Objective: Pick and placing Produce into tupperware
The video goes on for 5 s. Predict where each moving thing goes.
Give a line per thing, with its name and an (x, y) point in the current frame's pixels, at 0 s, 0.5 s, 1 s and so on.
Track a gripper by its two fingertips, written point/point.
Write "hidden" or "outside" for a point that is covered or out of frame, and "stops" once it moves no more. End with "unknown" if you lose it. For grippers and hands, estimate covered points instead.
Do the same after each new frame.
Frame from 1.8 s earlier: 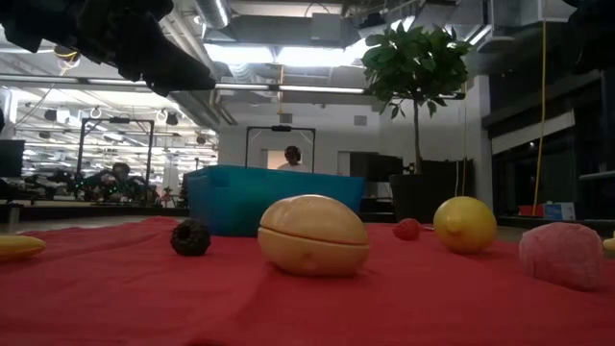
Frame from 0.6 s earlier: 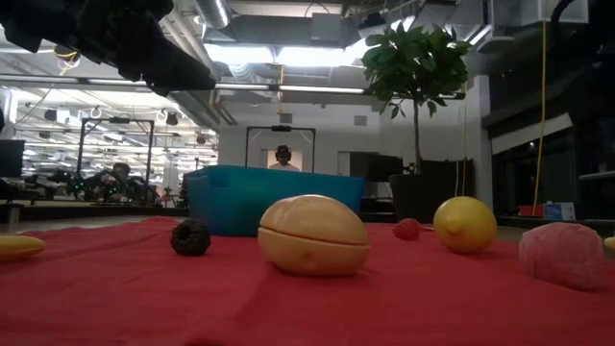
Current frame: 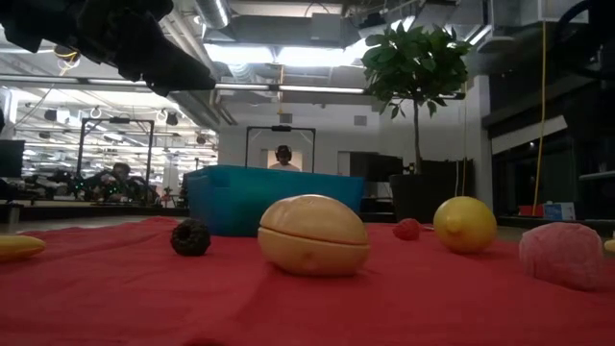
yellow toy banana: (611, 245) (613, 242) (585, 216) (534, 166) (481, 94) (492, 64) (498, 54) (501, 58) (470, 79) (426, 76) (371, 93)
robot's left gripper: (215, 85)/(209, 76) (215, 86)/(209, 77) (211, 93)/(205, 86) stops
robot's right gripper: outside outside outside (495, 177)/(496, 178) (461, 107)/(460, 112) (485, 48)/(479, 58) (516, 38)/(495, 53) (503, 54)/(484, 67) (466, 78)/(456, 88) (422, 75)/(413, 84) (366, 101)/(359, 107)

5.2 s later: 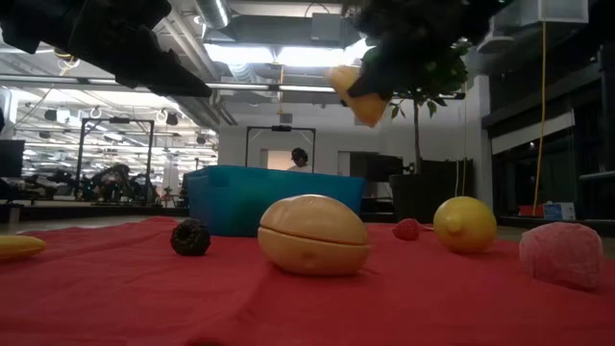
yellow toy banana: (357, 96) (329, 104) (311, 126) (308, 141) (306, 156) (303, 171) hidden hidden hidden hidden hidden
robot's left gripper: (211, 94)/(203, 89) (208, 99)/(201, 95) (206, 103)/(198, 100) (204, 108)/(195, 105) (201, 113)/(192, 111) (199, 116)/(190, 114) (199, 117)/(189, 115) (199, 117)/(189, 115) (189, 117)/(176, 116) (192, 113)/(179, 111) (194, 111)/(182, 107)
robot's right gripper: (352, 102)/(345, 110) (328, 113)/(322, 120) (314, 139)/(308, 146) (314, 155)/(309, 162) (305, 174)/(300, 180) (307, 195)/(302, 200) (310, 194)/(303, 204) (304, 136)/(297, 152) (323, 108)/(315, 127) (376, 113)/(363, 132) (394, 114)/(382, 130)

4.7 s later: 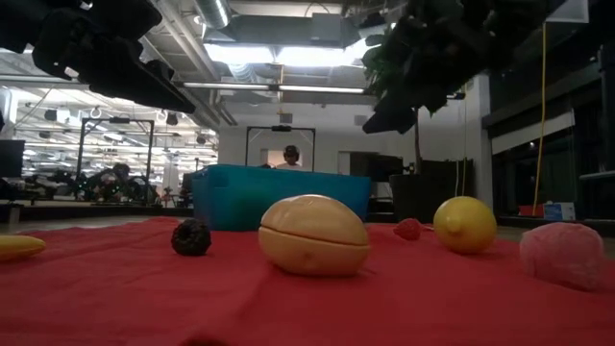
robot's left gripper: (193, 111)/(181, 107) (194, 111)/(182, 107) (194, 111)/(181, 108) (194, 111)/(181, 108) (193, 112)/(181, 109) (190, 117)/(177, 115) stops
robot's right gripper: (380, 121)/(368, 137) (405, 121)/(392, 137) (404, 117)/(394, 139) (415, 140)/(408, 155) (409, 159)/(404, 169) (412, 195)/(410, 202) (417, 227)/(415, 230) (411, 238)/(408, 239) (408, 248)/(406, 248) (409, 249)/(407, 249) (417, 253)/(415, 253)

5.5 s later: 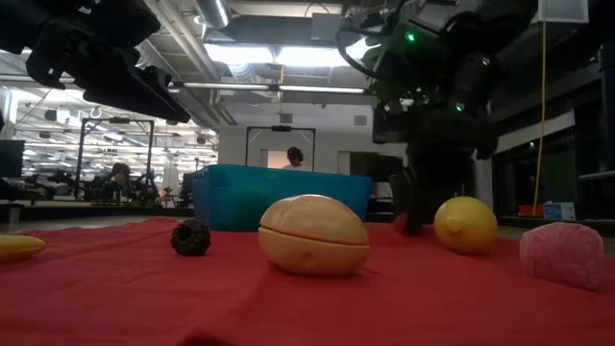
red toy raspberry: (406, 224) (399, 212) (397, 210) (403, 226) (403, 226) (403, 226) (399, 226) (394, 225) stops
yellow toy lemon: (465, 225) (447, 222) (428, 222) stops
robot's right gripper: (412, 241)/(410, 241) (406, 228)/(405, 229) (404, 225)/(404, 228) (407, 226)/(406, 230) (411, 217)/(411, 219) (422, 233)/(422, 233) (429, 242)/(429, 242) (428, 245)/(428, 245) (419, 223)/(419, 223) (391, 184)/(391, 184) (391, 174)/(387, 182)

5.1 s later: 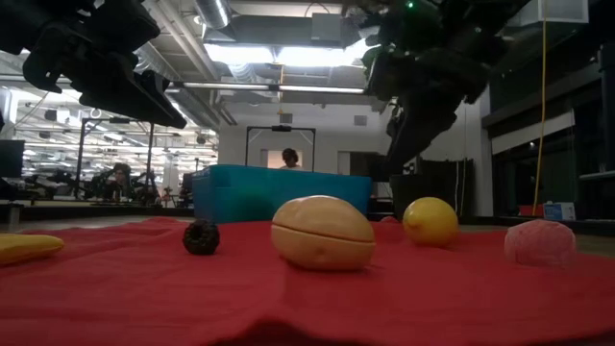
robot's right gripper: (395, 174)/(388, 182) (386, 190)/(381, 191) (389, 213)/(384, 211) (388, 220)/(383, 217) (390, 230)/(385, 226) (390, 231)/(385, 227) (391, 233)/(387, 229) (391, 237)/(388, 234) (387, 234)/(386, 232) (391, 225)/(390, 225) (390, 225)/(388, 224)

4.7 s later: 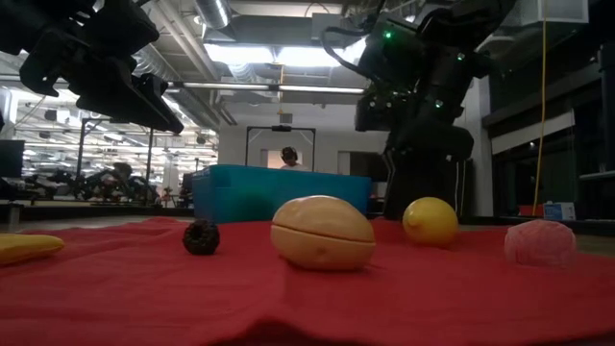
robot's right gripper: (390, 225)/(389, 224) (390, 226)/(387, 223) (383, 233)/(380, 229) (385, 240)/(382, 235) (380, 235)/(379, 233) (390, 241)/(390, 241) (411, 247)/(409, 246) (409, 239)/(407, 239) (409, 236)/(405, 235) (392, 229)/(382, 223) (388, 227)/(378, 223)

